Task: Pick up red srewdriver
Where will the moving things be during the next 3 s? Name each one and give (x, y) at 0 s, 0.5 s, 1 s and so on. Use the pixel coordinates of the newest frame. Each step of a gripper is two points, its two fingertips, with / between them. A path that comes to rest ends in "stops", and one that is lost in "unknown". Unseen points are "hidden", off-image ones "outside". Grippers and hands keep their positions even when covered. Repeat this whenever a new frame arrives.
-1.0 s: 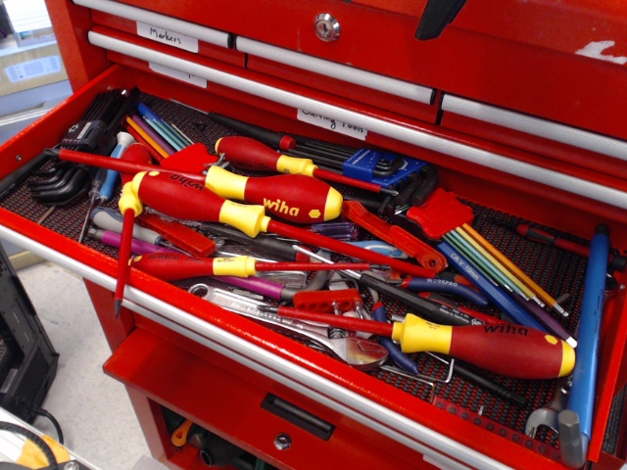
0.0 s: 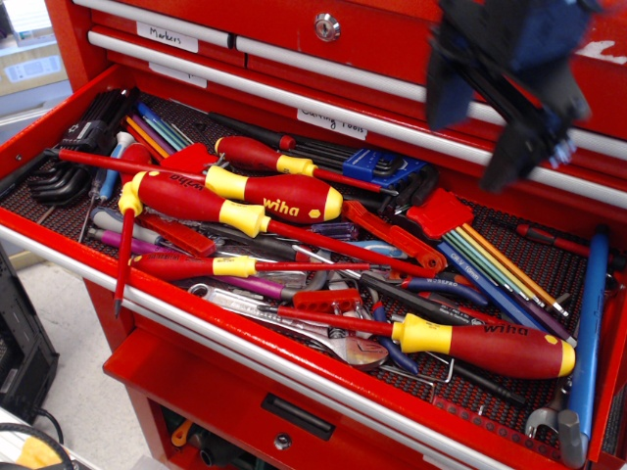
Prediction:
large red and yellow screwdriver: (443, 339) (443, 339) (443, 339) (443, 339) (446, 340) (436, 324) (419, 236)
black robot gripper: (437, 128)/(491, 189) (459, 202)/(495, 264) (481, 275)/(500, 340) (447, 318)/(465, 381) (447, 331)/(463, 397) (446, 318)/(456, 370) (422, 221)/(433, 269)

